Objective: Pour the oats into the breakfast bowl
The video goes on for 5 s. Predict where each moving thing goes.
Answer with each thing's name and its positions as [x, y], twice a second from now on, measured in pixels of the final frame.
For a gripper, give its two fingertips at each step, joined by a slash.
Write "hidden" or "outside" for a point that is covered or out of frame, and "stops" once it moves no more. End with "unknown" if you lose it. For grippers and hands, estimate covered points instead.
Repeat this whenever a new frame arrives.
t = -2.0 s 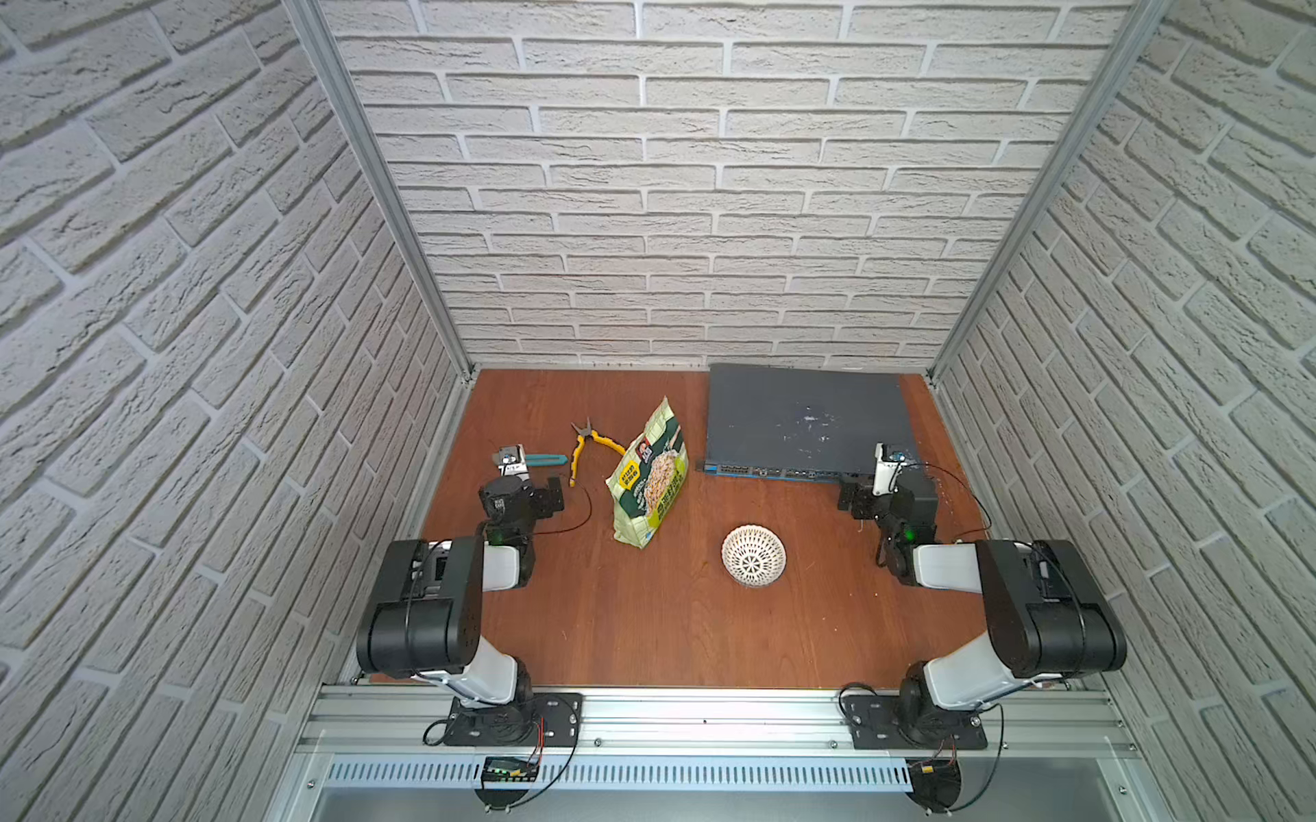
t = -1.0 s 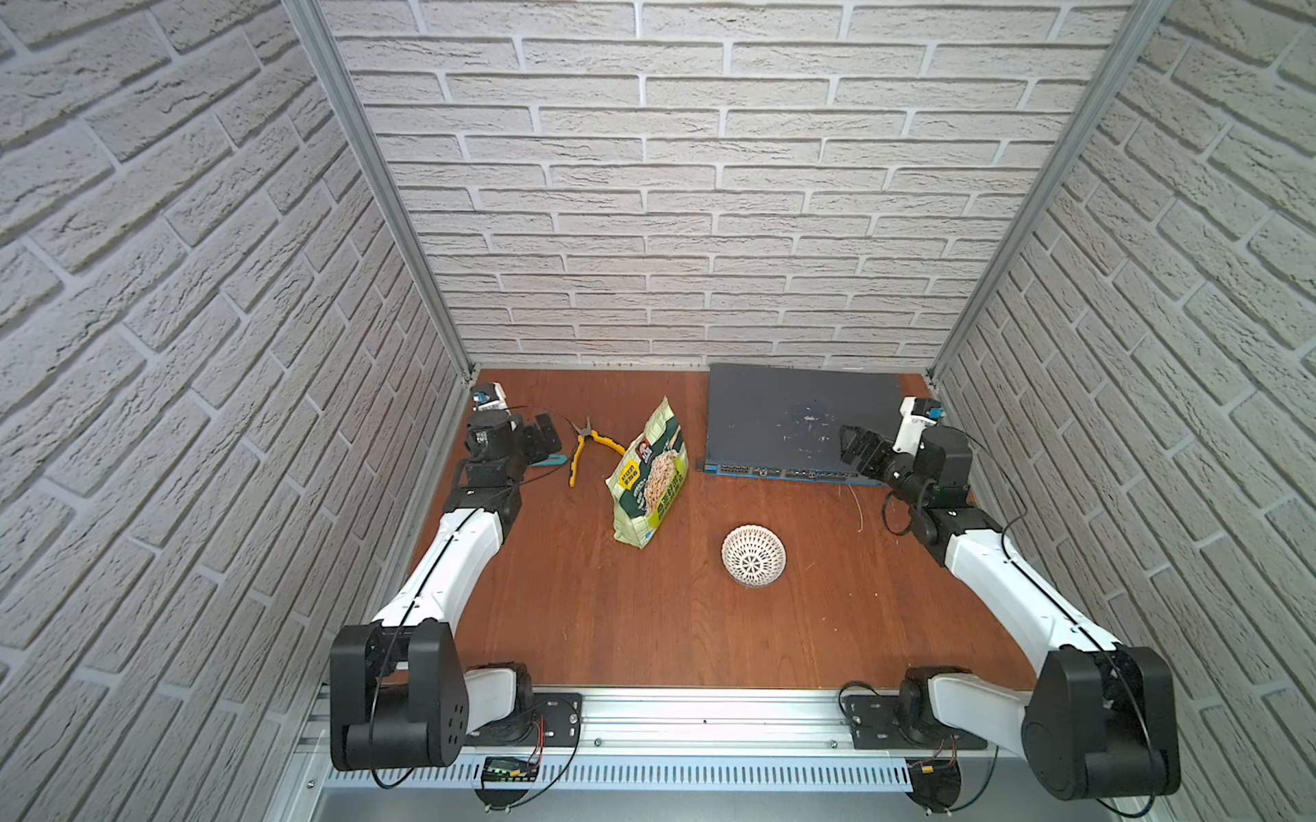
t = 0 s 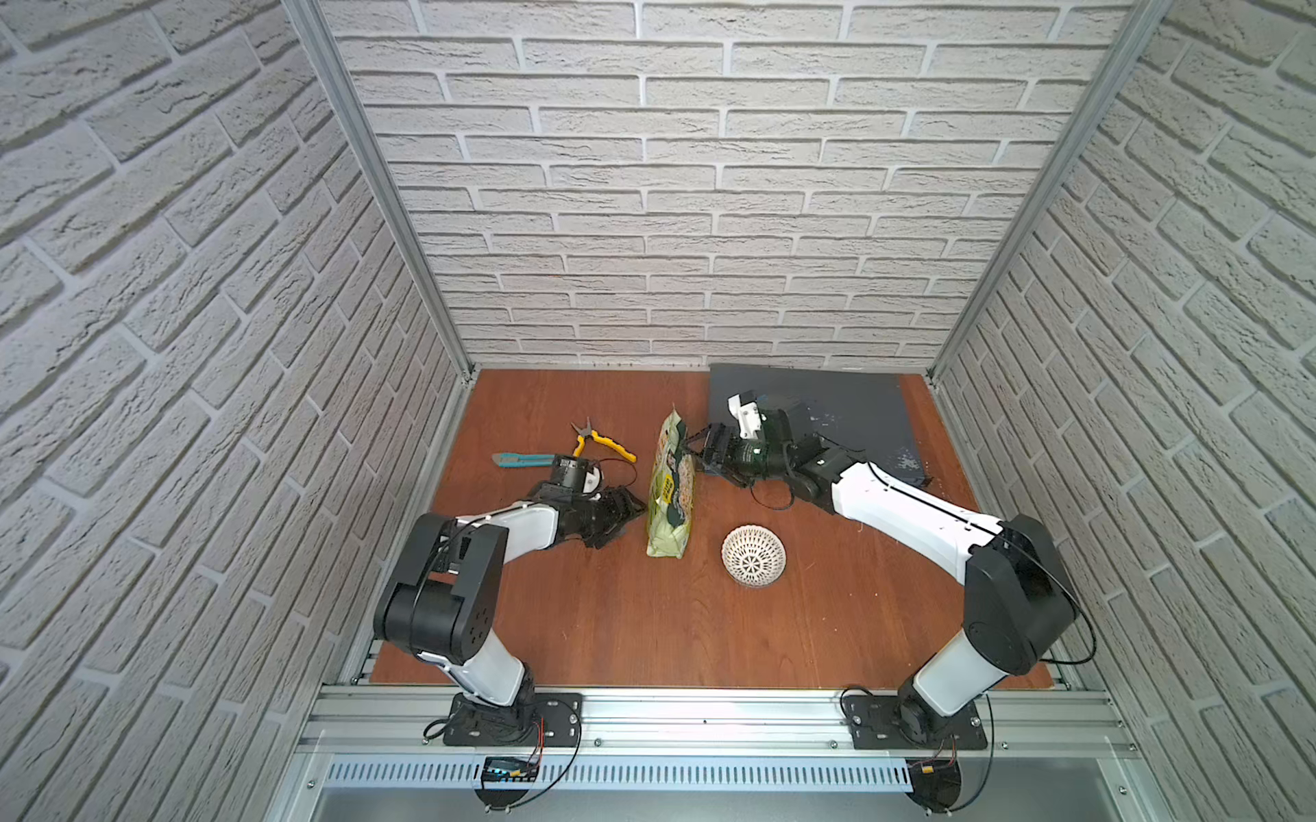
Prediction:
robot's left gripper: [627, 522]/[648, 503] [631, 525]/[653, 507] [628, 524]/[651, 506] [625, 518]/[649, 500] [621, 518]/[646, 499] [620, 518]/[645, 499] [629, 484]/[653, 464] [647, 455]/[665, 439] [663, 453]/[677, 441] [668, 453]/[681, 441] [674, 455]/[686, 445]
robot's right gripper: [681, 446]/[703, 462] [676, 441]/[693, 451] [673, 451]/[683, 457] [669, 454]/[682, 460] [664, 453]/[680, 460] [665, 457]/[677, 462] [664, 463]/[671, 466] [666, 468]/[673, 470] stops

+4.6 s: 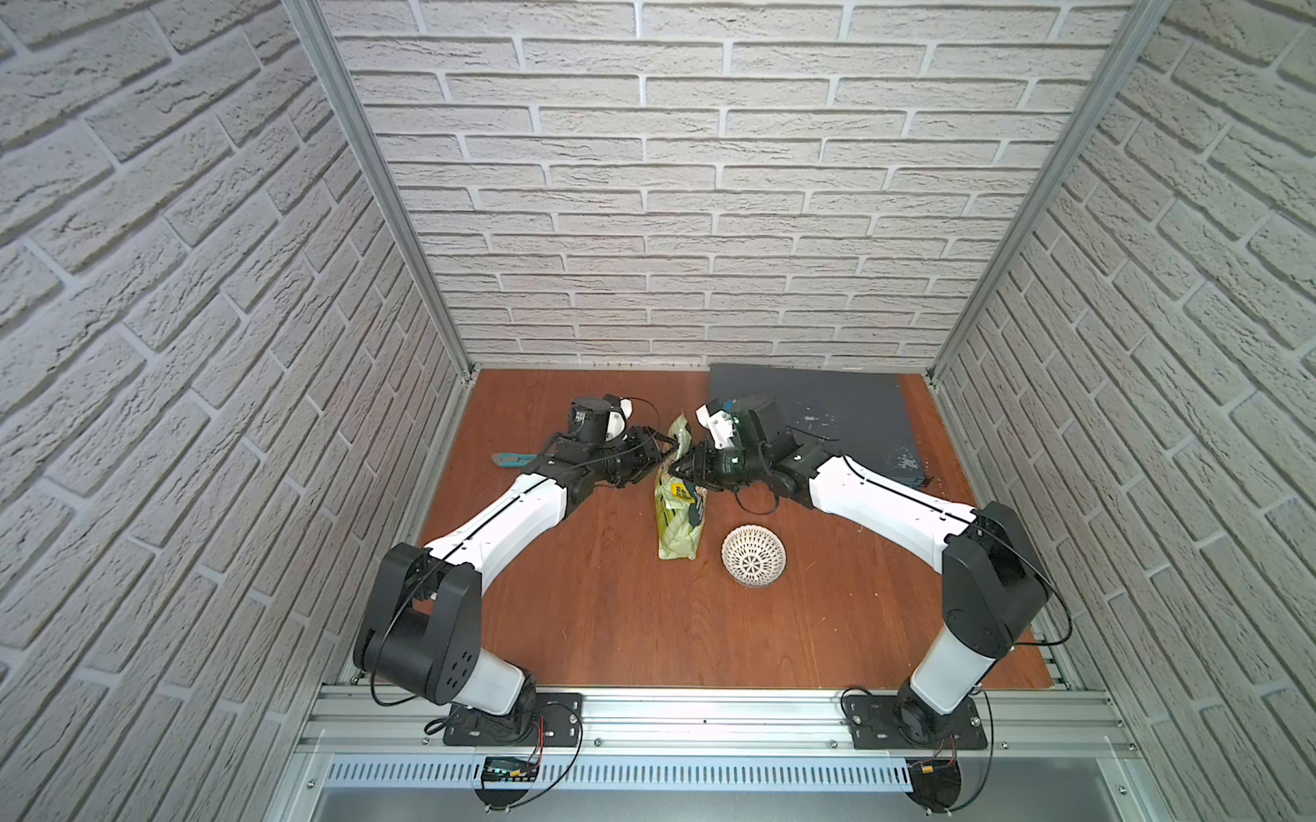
robot's right gripper: [669, 472]/[676, 474] [671, 472]/[679, 474] [672, 468]/[686, 471] [688, 450]/[704, 455] [684, 451]/[699, 457] [672, 451]/[687, 456] [668, 454]/[678, 457] stops

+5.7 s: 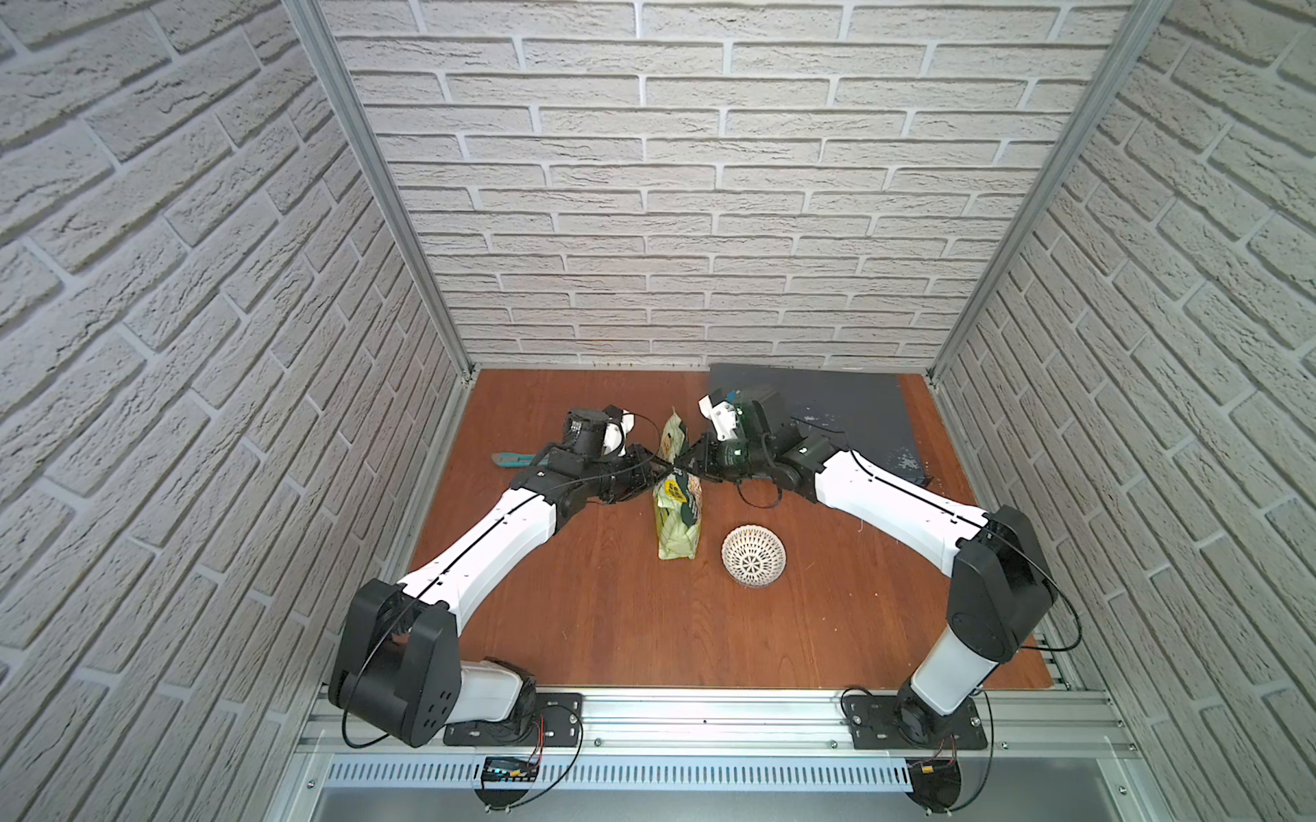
robot's right gripper: [674, 464]/[675, 465] [676, 467]/[677, 467] [681, 468]/[687, 469] [671, 458]/[684, 461] [676, 465]/[687, 467] [682, 463]/[683, 463] [690, 458]/[691, 458] [703, 456]/[704, 456] [690, 462]/[691, 462] stops

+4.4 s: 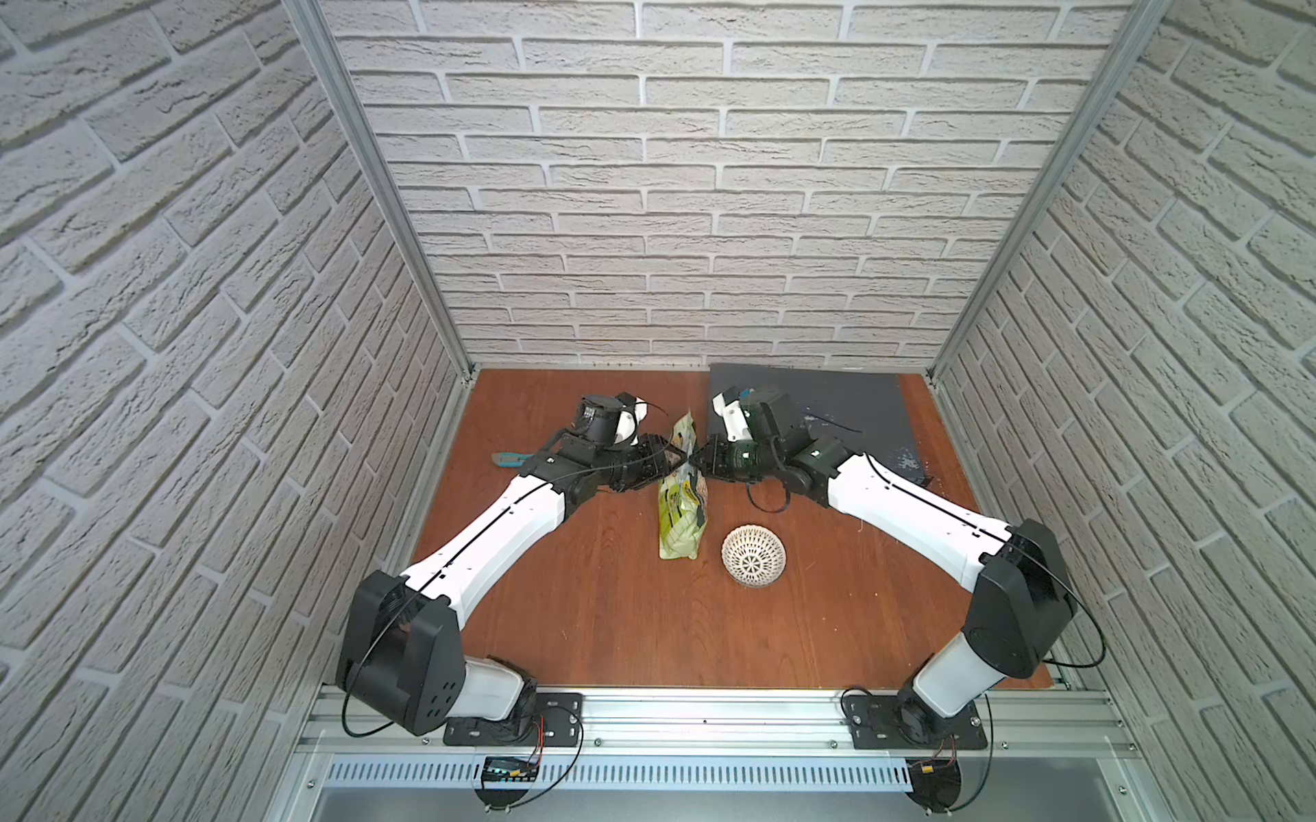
green oats bag: [685, 491] [686, 491] [688, 491] [689, 491] [689, 491] [687, 491] [685, 491] [667, 491] [648, 493] stops
robot's left gripper: [675, 461]/[690, 454] [679, 463]/[685, 461] [693, 464]/[693, 464] [695, 463]/[696, 463] [694, 462]/[695, 462] [692, 462]/[693, 462] [669, 460]/[670, 460] [635, 461]/[635, 461] [604, 473]/[636, 465] [612, 455]/[637, 450] [627, 443]/[628, 442]
robot's right gripper: [690, 461]/[690, 461] [692, 464]/[692, 464] [697, 466]/[698, 466] [687, 445]/[701, 447] [696, 461]/[709, 461] [692, 462]/[702, 461] [700, 461]/[701, 461] [711, 443]/[712, 443] [677, 458]/[678, 457] [675, 460]/[678, 459] [650, 472]/[676, 467]

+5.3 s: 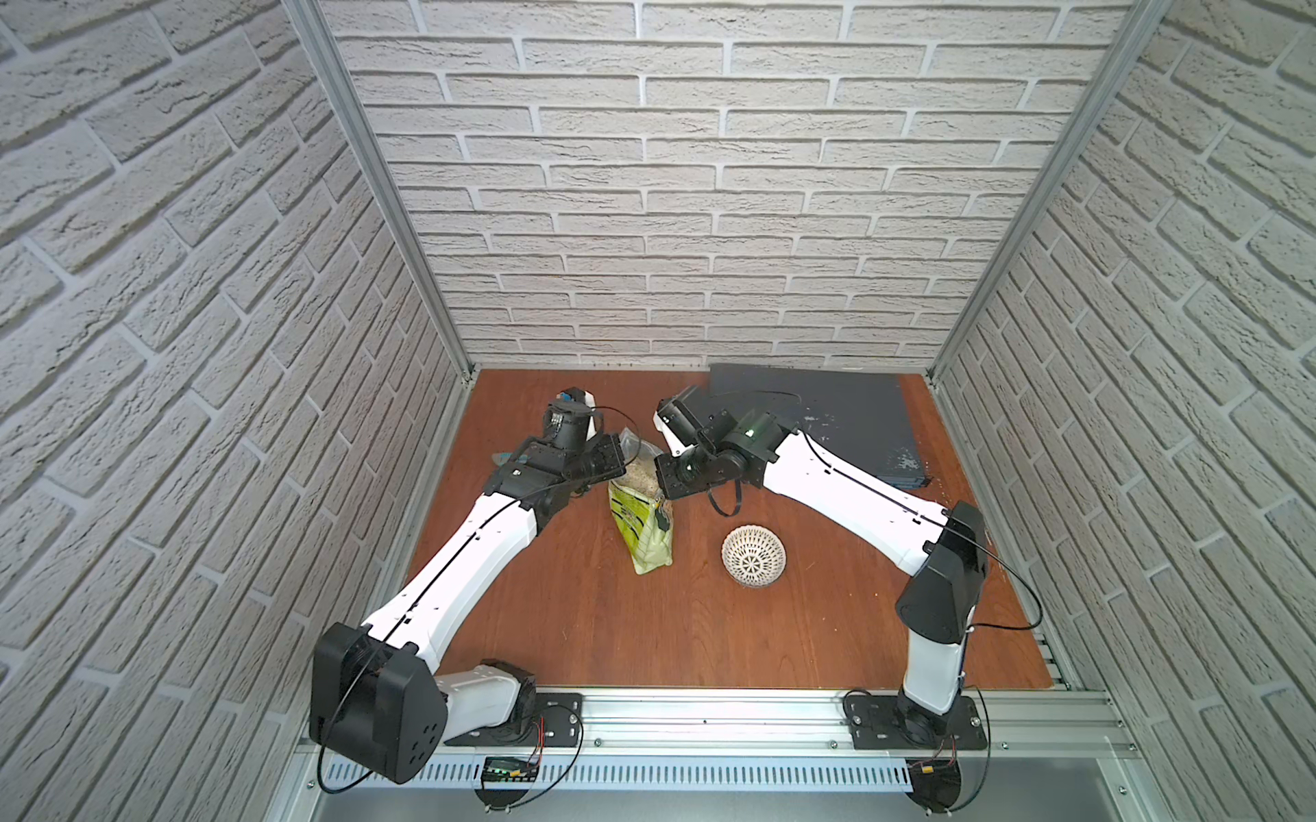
green oats bag: [644, 501] [649, 512] [645, 519] [638, 518] [630, 516] [623, 519] [623, 521] [637, 512] [720, 446] [798, 483] [809, 499]
robot's left gripper: [624, 446]/[625, 446] [610, 474]/[611, 474] [606, 489]/[606, 489] [603, 493]/[604, 492] [594, 490]/[595, 490] [584, 494]/[585, 493] [583, 503]/[585, 502] [548, 476]/[573, 470] [542, 492]/[579, 479] [592, 500]/[621, 487] [685, 533]/[708, 527]
robot's right gripper: [662, 482]/[672, 479] [690, 462]/[691, 461] [684, 504]/[722, 484] [647, 565]/[682, 531] [637, 556]/[674, 529] [640, 539]/[645, 536] [639, 541]/[645, 536] [664, 531]/[671, 524] [760, 475]/[769, 468] [854, 510]/[864, 503] [864, 526]/[873, 519]

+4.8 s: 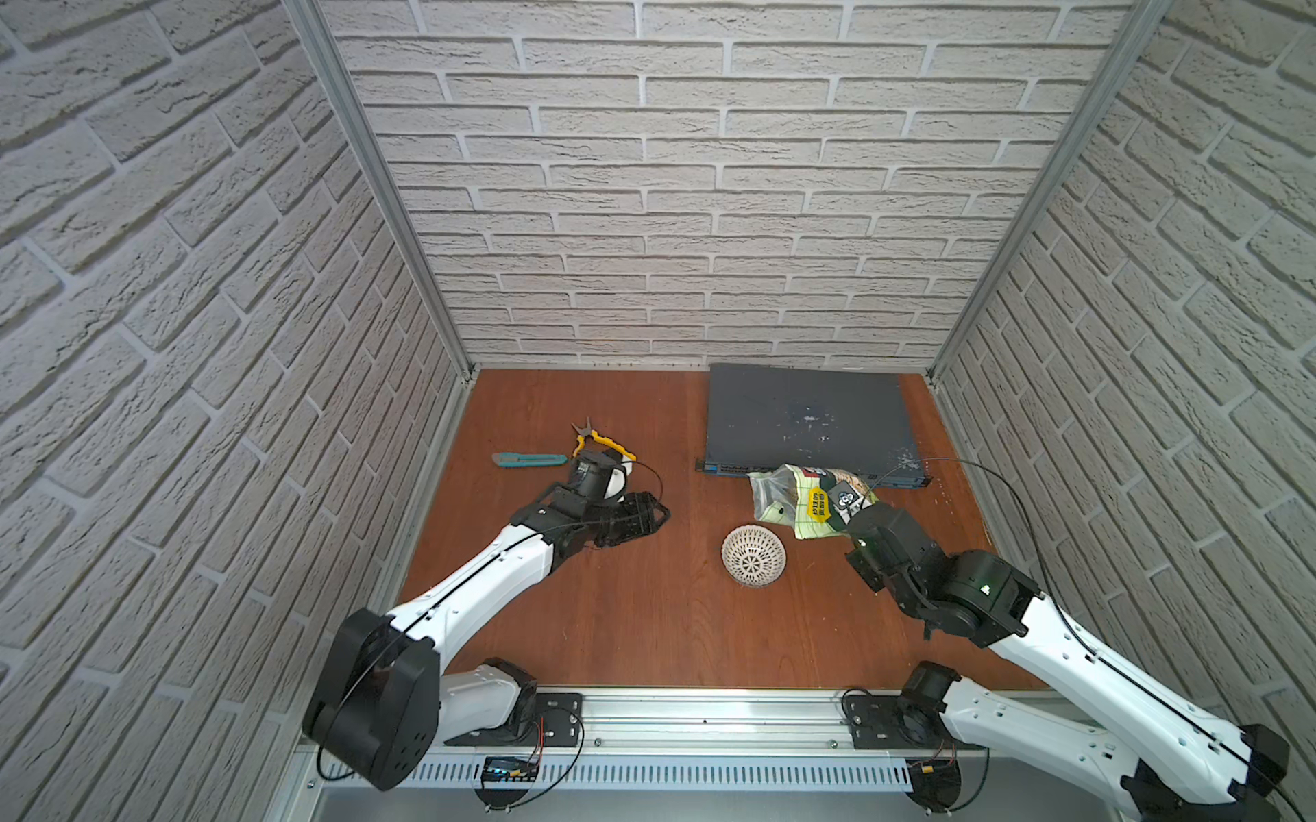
green oats bag: [810, 499] [809, 499] [805, 499] [791, 504] [764, 512] [750, 513] [745, 512] [746, 507] [746, 501] stops
white patterned bowl: [753, 555] [753, 555] [750, 555] [715, 548] [688, 552] stops
robot's left gripper: [648, 517]/[672, 509] [706, 538]/[726, 534] [725, 541]/[732, 541] [692, 542]/[695, 542] [655, 550]/[658, 550] [637, 536]/[658, 531] [577, 510]/[613, 491] [556, 511]/[595, 485] stops
robot's right gripper: [865, 527]/[874, 520] [862, 525]/[872, 519] [861, 525]/[870, 518] [849, 526]/[858, 519] [819, 530]/[826, 521] [797, 520]/[802, 510] [780, 505]/[781, 495] [768, 503]/[768, 493] [767, 500]/[766, 490] stops

